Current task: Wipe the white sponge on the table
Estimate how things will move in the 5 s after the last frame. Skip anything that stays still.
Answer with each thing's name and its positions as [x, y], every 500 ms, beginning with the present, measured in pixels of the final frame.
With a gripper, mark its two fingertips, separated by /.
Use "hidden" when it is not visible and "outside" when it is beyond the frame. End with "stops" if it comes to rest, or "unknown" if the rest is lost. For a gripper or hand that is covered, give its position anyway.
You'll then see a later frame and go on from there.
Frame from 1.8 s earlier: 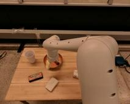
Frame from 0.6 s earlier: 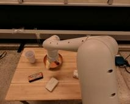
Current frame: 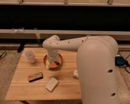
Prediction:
white sponge: [52, 84] [52, 84] [52, 84] [52, 84] [52, 84] [52, 84] [52, 84] [52, 84] [53, 83] [53, 83] [56, 82]
robot's right gripper: [47, 69]/[58, 63] [47, 69]/[58, 63] [47, 69]/[58, 63] [47, 69]/[58, 63] [47, 70]/[58, 63] [44, 77]/[56, 70] [44, 83]/[57, 77] [46, 84]/[58, 78] [49, 82]/[55, 80] [52, 81]/[53, 81] [55, 79]/[56, 79]

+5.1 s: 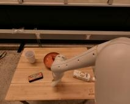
white sponge: [56, 81] [56, 80] [55, 79] [55, 77] [55, 80] [55, 80] [55, 80] [55, 80] [56, 80] [55, 81] [56, 82]
robot's right gripper: [56, 79]/[57, 78] [55, 77]/[57, 76] [50, 77]/[59, 74] [47, 77]/[60, 72] [47, 78]/[59, 73] [48, 78]/[60, 72] [51, 77]/[62, 71] [51, 78]/[60, 73] [54, 77]/[57, 75] [56, 77]/[57, 76] [57, 77]/[58, 77]

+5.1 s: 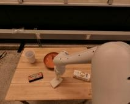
white sponge: [56, 82] [59, 79] [55, 76] [53, 81] [50, 86] [58, 87] [64, 84] [61, 79] [53, 77] [49, 81] [48, 87]
robot's right gripper: [57, 77]/[58, 77] [60, 74]/[61, 74] [57, 71]/[57, 71] [48, 76]/[49, 76] [48, 81]/[49, 80] [58, 83]/[59, 82] [66, 79]/[67, 79] [62, 74]/[63, 74] [54, 72]/[55, 72] [48, 76]/[49, 75] [45, 81]/[46, 81]

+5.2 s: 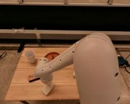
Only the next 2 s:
white sponge: [48, 89] [57, 87] [61, 83] [59, 81] [56, 80]
robot's right gripper: [48, 83]/[48, 82] [58, 82]/[58, 81] [64, 78]/[65, 78] [57, 77]/[63, 74] [51, 77]/[63, 71]

